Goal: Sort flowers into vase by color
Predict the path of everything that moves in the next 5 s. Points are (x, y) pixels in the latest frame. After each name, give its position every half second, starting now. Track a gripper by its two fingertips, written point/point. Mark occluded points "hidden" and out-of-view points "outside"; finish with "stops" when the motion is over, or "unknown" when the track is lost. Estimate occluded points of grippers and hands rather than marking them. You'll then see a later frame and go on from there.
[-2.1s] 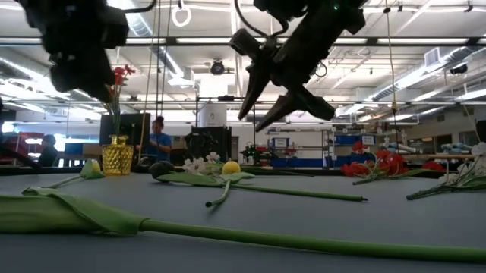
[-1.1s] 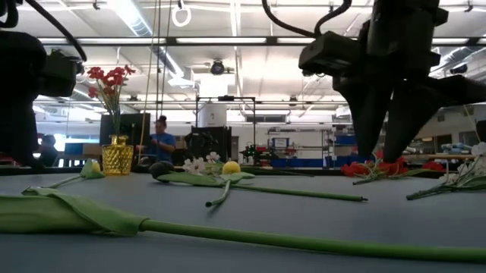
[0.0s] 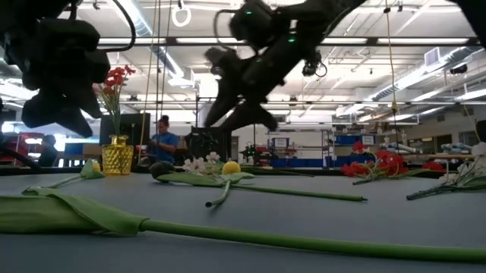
black tulip: (232, 184) (232, 184) (230, 184) (234, 183) (216, 136) (192, 85) (179, 58) (176, 50) (174, 43) (168, 43) (153, 53)
yellow tulip: (228, 180) (228, 180) (227, 180) (236, 179) (246, 175) (266, 176) (289, 180) stops
robot's left gripper: (89, 134)/(97, 116) (70, 137)/(74, 117) (61, 138)/(65, 118) (60, 138)/(65, 118) (76, 136)/(79, 117) (98, 120)/(99, 99) (141, 81)/(140, 58) (171, 44)/(173, 22) (176, 25)/(177, 17) (173, 27)/(173, 26) (160, 61)/(161, 61)
robot's right gripper: (201, 125)/(211, 135) (161, 158)/(172, 161) (167, 185)/(177, 185) (174, 185)/(178, 186) (172, 130)/(173, 131) (167, 74)/(168, 75) (155, 31)/(155, 32) (157, 6)/(158, 7) outside outside/(159, 3) (184, 14)/(190, 26)

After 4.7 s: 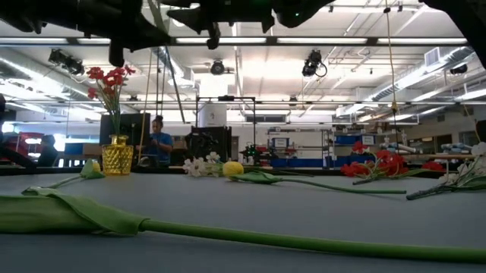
black tulip: (165, 45) (145, 59) (130, 66) (118, 76) (114, 90) (111, 102) (110, 104) (109, 105) (107, 105) (106, 102) (101, 98)
robot's left gripper: (170, 41)/(171, 40) (152, 71)/(152, 71) (138, 64)/(138, 64) (123, 72)/(124, 72) (121, 87)/(122, 87) (112, 99)/(114, 99) (116, 101)/(124, 99) (100, 102)/(109, 100) (96, 87)/(106, 85) (96, 62)/(104, 61) (114, 43)/(126, 40)
robot's right gripper: (164, 1)/(169, 13) (190, 25)/(195, 36) (201, 47)/(205, 57) (202, 49)/(206, 59) (202, 49)/(206, 59) (201, 53)/(206, 64) (199, 54)/(205, 67) (198, 63)/(206, 77) (204, 77)/(214, 92) (202, 80)/(214, 96) (196, 76)/(210, 92)

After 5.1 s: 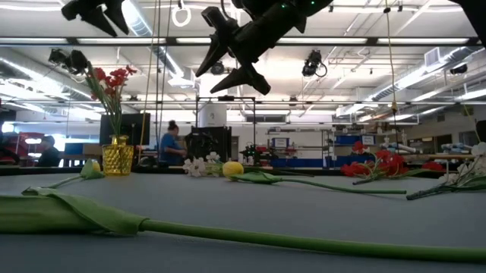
black tulip: (163, 226) (163, 226) (163, 226) (163, 226) (163, 226) (172, 221) (191, 209) (194, 157) (186, 77) (184, 47) (188, 46)
robot's left gripper: (117, 38)/(128, 35) (144, 39)/(152, 29) (164, 66)/(169, 51) (143, 66)/(137, 43) (73, 82)/(49, 60) (80, 91)/(64, 73) (77, 91)/(62, 73) (84, 81)/(70, 62) (133, 56)/(131, 40) (155, 44)/(155, 28) (169, 36)/(171, 21)
robot's right gripper: (196, 76)/(210, 92) (197, 82)/(212, 99) (200, 68)/(222, 92) (174, 5)/(194, 53) (103, 190)/(148, 197) (134, 219)/(159, 223) (181, 230)/(187, 231) (183, 153)/(184, 153) (181, 61)/(181, 61) (179, 40)/(179, 40) (186, 38)/(186, 38)

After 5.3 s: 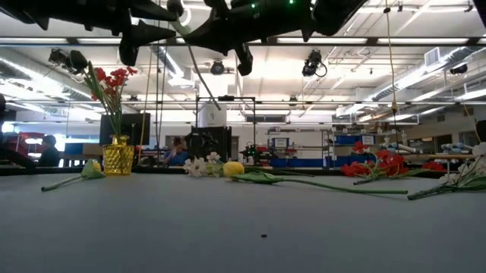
black tulip: (190, 49) (192, 55) (192, 55) (191, 53) (188, 58) (175, 67) (166, 74) (158, 79) (145, 78) (130, 71) (122, 80)
robot's left gripper: (176, 32)/(176, 18) (181, 33)/(181, 25) (181, 32)/(181, 28) (180, 40)/(182, 24) (181, 30)/(181, 29) (177, 39)/(177, 39) (164, 50)/(164, 50) (158, 59)/(158, 59) (141, 52)/(141, 52) (128, 37)/(128, 37) (126, 55)/(126, 55)
robot's right gripper: (187, 42)/(187, 42) (187, 45)/(188, 45) (190, 50)/(190, 51) (187, 45)/(187, 45) (185, 47)/(185, 47) (187, 58)/(192, 67) (214, 53)/(219, 61) (235, 65)/(239, 75) (237, 68)/(240, 78) (242, 76)/(246, 84) (242, 77)/(246, 86)

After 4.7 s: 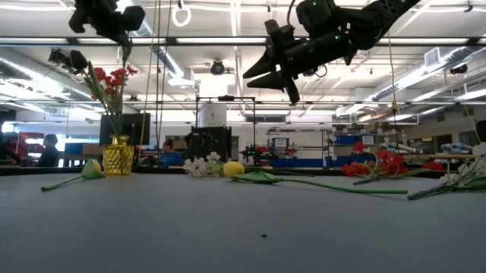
black tulip: (125, 68) (120, 88) (117, 99) (111, 101) (106, 100) stops
robot's left gripper: (128, 46)/(128, 46) (125, 66)/(125, 66) (123, 78)/(125, 78) (109, 70)/(121, 70) (108, 64)/(124, 64) (111, 67)/(126, 66) (115, 56)/(129, 55) (121, 43)/(136, 41) (148, 47)/(161, 42) (177, 51)/(188, 45) (200, 68)/(210, 59)
robot's right gripper: (242, 77)/(246, 86) (242, 76)/(245, 85) (248, 92)/(252, 100) (264, 116)/(275, 128) (265, 118)/(277, 130) (266, 118)/(278, 131) (273, 126)/(287, 138) (290, 140)/(306, 149) (299, 145)/(316, 153) (311, 151)/(330, 158) (348, 162)/(369, 163)

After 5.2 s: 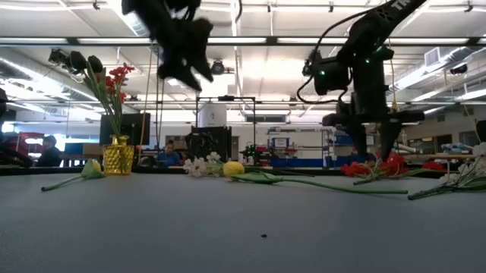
red flower sprig: (387, 167) (387, 167) (386, 167) (386, 168) (388, 168) (362, 167) (298, 115) (258, 68) (240, 56) (225, 51) (199, 54)
robot's left gripper: (201, 92)/(211, 82) (182, 135)/(194, 124) (172, 153)/(186, 141) (179, 148)/(193, 135) (181, 133)/(195, 119) (184, 126)/(197, 110) (202, 99)/(211, 78) (213, 81)/(219, 61) (220, 62)/(224, 41) (221, 55)/(223, 41) (203, 58)/(203, 57)
robot's right gripper: (364, 164)/(385, 163) (379, 180)/(403, 179) (369, 177)/(392, 178) (365, 174)/(387, 176) (374, 184)/(392, 186) (373, 181)/(377, 182) (312, 132)/(312, 133) (262, 85)/(262, 86) (232, 68)/(232, 69) (221, 65)/(221, 65) (226, 78)/(232, 87)

